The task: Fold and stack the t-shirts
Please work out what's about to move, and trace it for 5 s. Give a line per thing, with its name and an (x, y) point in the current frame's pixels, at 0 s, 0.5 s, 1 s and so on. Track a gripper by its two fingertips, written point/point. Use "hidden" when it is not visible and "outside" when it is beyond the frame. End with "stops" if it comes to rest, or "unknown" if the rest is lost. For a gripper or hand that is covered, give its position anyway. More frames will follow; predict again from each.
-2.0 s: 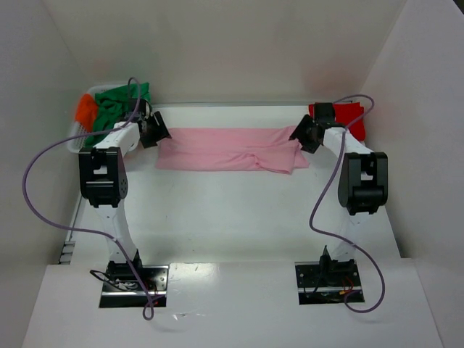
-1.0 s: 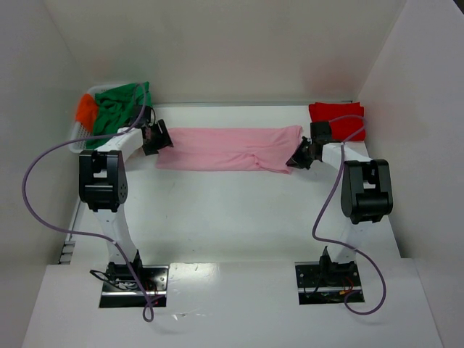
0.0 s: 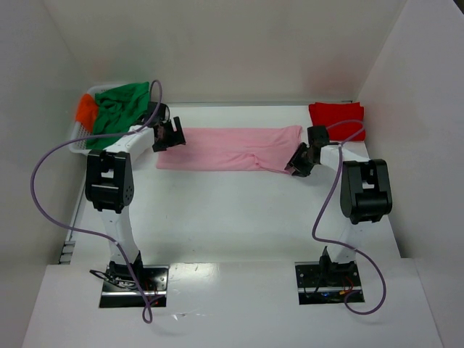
pink t-shirt: (232, 149) (232, 149) (232, 149) (232, 149) (232, 149) (240, 150) (246, 164) (245, 187) (245, 198) (248, 194) (245, 184)
robot's left gripper: (166, 149)/(184, 143) (167, 146)/(185, 141) (178, 146)/(197, 144) (180, 139)/(198, 142) (183, 137)/(194, 150) (178, 142)/(188, 156) (200, 156)/(208, 173) (209, 195)/(221, 209) (220, 222)/(232, 235) (226, 224)/(240, 235) (238, 219)/(251, 229)
robot's right gripper: (286, 168)/(292, 174) (288, 167)/(288, 167) (287, 140)/(287, 140) (275, 129)/(288, 139) (278, 114)/(294, 126) (280, 122)/(297, 135) (291, 118)/(307, 131) (288, 136)/(305, 148) (267, 148)/(285, 156) (261, 149)/(279, 156) (241, 134)/(259, 140)

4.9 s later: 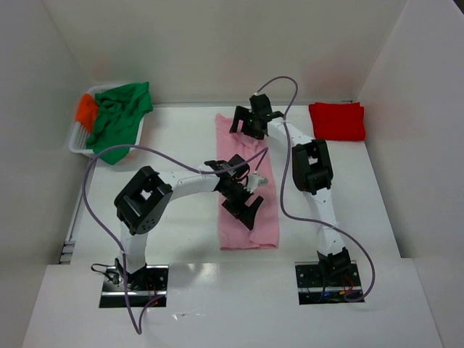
pink t-shirt: (246, 184) (239, 183) stops
robot's left gripper: (239, 218)/(251, 228) (230, 218)/(244, 225) (225, 214)/(240, 222) (217, 142)/(235, 149) (231, 127)/(246, 130) (246, 118)/(261, 125) (234, 128)/(253, 134) (233, 133)/(252, 138) (238, 137)/(258, 142) (236, 139)/(255, 143) (237, 139)/(252, 143)
robot's right gripper: (230, 133)/(248, 137) (225, 132)/(243, 136) (231, 128)/(249, 133) (252, 89)/(264, 94) (271, 153)/(271, 153) (263, 156)/(263, 156) (261, 160)/(261, 160) (258, 162)/(258, 162) stops

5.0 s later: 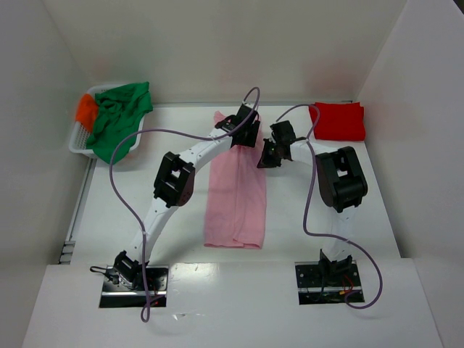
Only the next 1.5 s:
robot's left gripper: (237, 139)/(251, 142) (242, 140)/(246, 141) (238, 148)/(238, 148) (220, 147)/(236, 147)

